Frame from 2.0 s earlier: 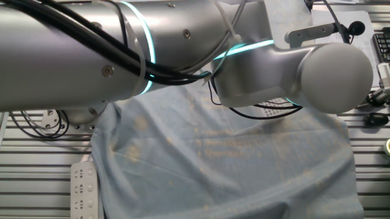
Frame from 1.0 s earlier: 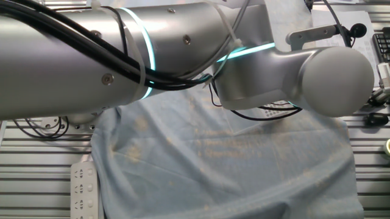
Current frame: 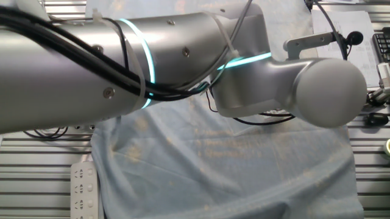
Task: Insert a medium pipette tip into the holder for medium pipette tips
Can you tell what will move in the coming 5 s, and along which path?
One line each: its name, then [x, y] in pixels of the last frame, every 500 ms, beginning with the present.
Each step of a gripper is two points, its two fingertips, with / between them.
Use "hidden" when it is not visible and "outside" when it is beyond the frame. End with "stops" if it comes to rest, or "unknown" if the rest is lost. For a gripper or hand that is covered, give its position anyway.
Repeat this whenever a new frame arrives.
gripper: [264, 78]/[266, 77] [266, 79]/[268, 79] [265, 81]/[267, 80] [265, 82]/[267, 82] [263, 83]/[269, 82] [264, 82]/[270, 81] [268, 82]/[268, 82] [269, 85]/[269, 85] [268, 88]/[268, 88] [264, 93]/[264, 93] [265, 93]/[265, 93]

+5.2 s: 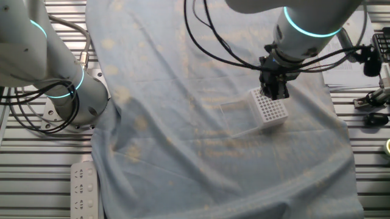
gripper: [264, 93]/[264, 93] [261, 107]/[261, 107] [255, 112]/[255, 112] [245, 105]/[245, 105] [237, 95]/[237, 95] [238, 96]/[238, 96] stops

